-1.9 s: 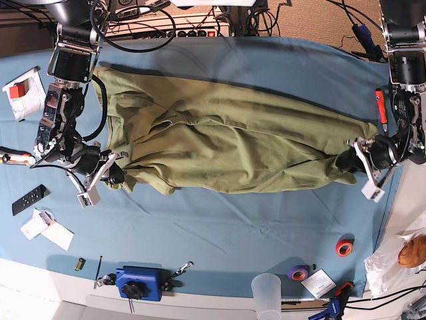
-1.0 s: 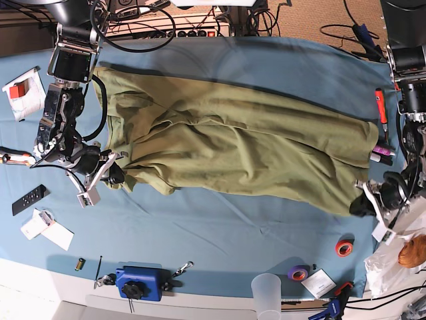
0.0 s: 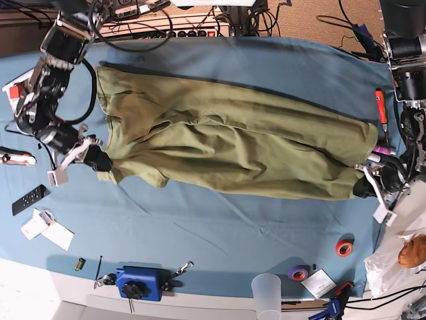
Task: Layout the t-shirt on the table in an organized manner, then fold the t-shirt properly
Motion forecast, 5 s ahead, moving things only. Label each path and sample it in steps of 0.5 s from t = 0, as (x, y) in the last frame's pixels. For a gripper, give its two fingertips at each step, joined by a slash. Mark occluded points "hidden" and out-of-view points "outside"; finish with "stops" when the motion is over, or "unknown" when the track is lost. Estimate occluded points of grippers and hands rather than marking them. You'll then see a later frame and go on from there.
olive green t-shirt: (229, 138) (225, 132) (221, 126) (217, 121) stops
robot's left gripper: (357, 198)/(356, 198) (360, 191)/(359, 191) (361, 174)/(361, 174) (369, 175)/(368, 175) (370, 163)/(369, 163) (373, 167)/(361, 163) (367, 167)/(355, 164) (350, 155)/(338, 150) (354, 156)/(353, 156) (359, 167)/(357, 167) (359, 171)/(357, 170)
robot's right gripper: (112, 164)/(111, 164) (115, 138)/(114, 138) (110, 121)/(109, 121) (119, 98)/(118, 98) (109, 87)/(108, 87) (112, 79)/(106, 81) (112, 80)/(106, 82) (112, 81)/(106, 83) (113, 84)/(106, 87) stops

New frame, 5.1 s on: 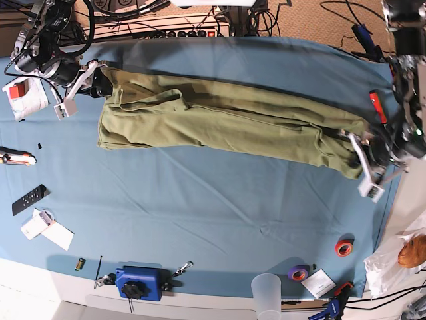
olive green t-shirt: (218, 119) (208, 117) (205, 117) (201, 116) stops
robot's left gripper: (351, 169)/(349, 168) (310, 165)/(308, 164) (281, 152)/(279, 151) (248, 148)/(245, 146) (230, 153)/(218, 144) (216, 180)/(197, 167) (305, 181)/(305, 181) (253, 130)/(252, 130) (226, 128)/(226, 128) (215, 128)/(214, 128) (260, 141)/(259, 141)
robot's right gripper: (113, 85)/(107, 88) (112, 88)/(106, 90) (112, 89)/(106, 91) (112, 90)/(106, 92) (112, 90)/(106, 92) (112, 92)/(106, 94) (112, 92)/(106, 95) (112, 92)/(106, 95) (111, 106)/(105, 108) (112, 112)/(105, 114) (115, 101)/(99, 106)

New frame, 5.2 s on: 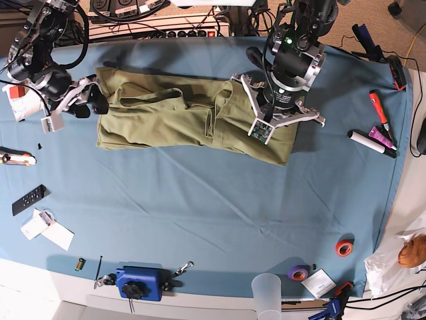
olive green t-shirt: (201, 116) (201, 116) (205, 116) (196, 121) (166, 133) (160, 137) (173, 139) (183, 139) (189, 138) stops
robot's left gripper: (266, 133)/(265, 133) (266, 134)/(265, 134) (265, 135)/(265, 134) (265, 134)/(265, 134) (265, 134)/(265, 134) (279, 137)/(279, 137) (324, 142)/(323, 142) (324, 143)/(323, 142) (328, 143)/(328, 143) (334, 139)/(333, 139) (242, 151)/(242, 151)
robot's right gripper: (109, 104)/(93, 109) (119, 116)/(113, 114) (150, 111)/(143, 112) (150, 118)/(148, 120) (108, 146)/(105, 148) (116, 151)/(113, 152) (153, 154)/(150, 157) (183, 148)/(180, 151) (214, 137)/(205, 147) (222, 161)/(212, 172) (120, 173)/(108, 177)

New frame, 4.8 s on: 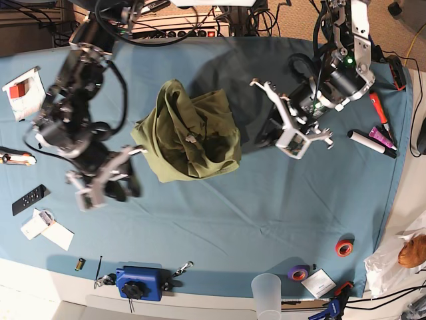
olive green t-shirt: (189, 135) (189, 135) (189, 135) (192, 137) (199, 135) stops
robot's left gripper: (263, 148)/(262, 148) (205, 147)/(205, 147) (158, 141)/(158, 140) (197, 148)/(197, 147) (212, 153)/(212, 153) (235, 132)/(234, 132) (205, 157)/(204, 157) (232, 166)/(232, 166) (233, 154)/(232, 154) (245, 176)/(244, 175) (264, 158)/(246, 150)
robot's right gripper: (145, 186)/(133, 191) (122, 152)/(110, 156) (125, 143)/(114, 147) (125, 142)/(114, 146) (126, 142)/(115, 147) (152, 146)/(141, 153) (170, 150)/(160, 155) (175, 147)/(166, 152) (176, 141)/(167, 146) (176, 154)/(166, 160) (157, 162)/(147, 168)

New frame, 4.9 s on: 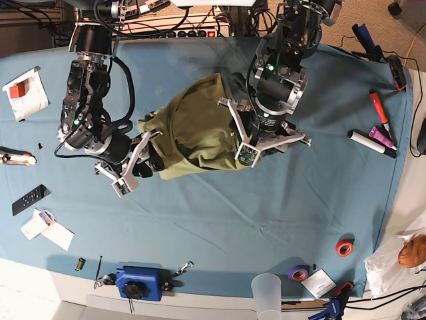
olive green t-shirt: (199, 131) (199, 131) (199, 131) (199, 131) (195, 131) (189, 131) (184, 131) (191, 124) (203, 121) (194, 132) (184, 145)
robot's left gripper: (263, 158)/(245, 150) (239, 130)/(217, 123) (262, 130)/(241, 133) (259, 126)/(241, 130) (235, 126)/(219, 128) (223, 131)/(219, 132) (209, 124)/(206, 124) (224, 119)/(221, 118) (227, 126)/(224, 126) (207, 146)/(205, 144) (191, 173)/(189, 171)
robot's right gripper: (162, 160)/(153, 166) (110, 169)/(99, 171) (89, 167)/(79, 170) (92, 166)/(82, 169) (93, 165)/(83, 168) (93, 165)/(83, 168) (94, 159)/(84, 161) (115, 150)/(106, 153) (171, 127)/(164, 132) (170, 103)/(162, 110) (169, 85)/(160, 91)

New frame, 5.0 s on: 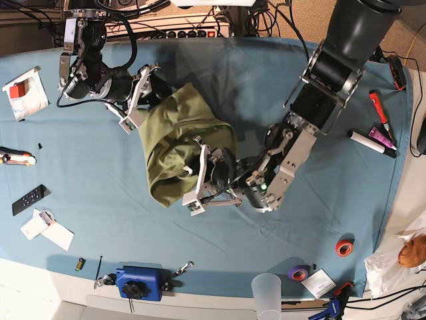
olive green t-shirt: (184, 145) (175, 152) (165, 160) (158, 166) stops
robot's left gripper: (191, 173)/(189, 171) (166, 182)/(164, 179) (158, 205)/(150, 192) (178, 239)/(178, 238) (230, 226)/(230, 226) (243, 213)/(242, 213) (302, 204)/(302, 204) (347, 183)/(347, 183) (374, 129)/(374, 129) (378, 66)/(378, 66) (371, 13)/(371, 13)
robot's right gripper: (169, 85)/(160, 91) (168, 85)/(160, 91) (168, 85)/(160, 91) (169, 115)/(168, 115) (157, 134)/(157, 134) (152, 182)/(152, 182) (158, 171)/(158, 171) (148, 170)/(148, 170) (154, 104)/(154, 105) (152, 38)/(152, 38) outside

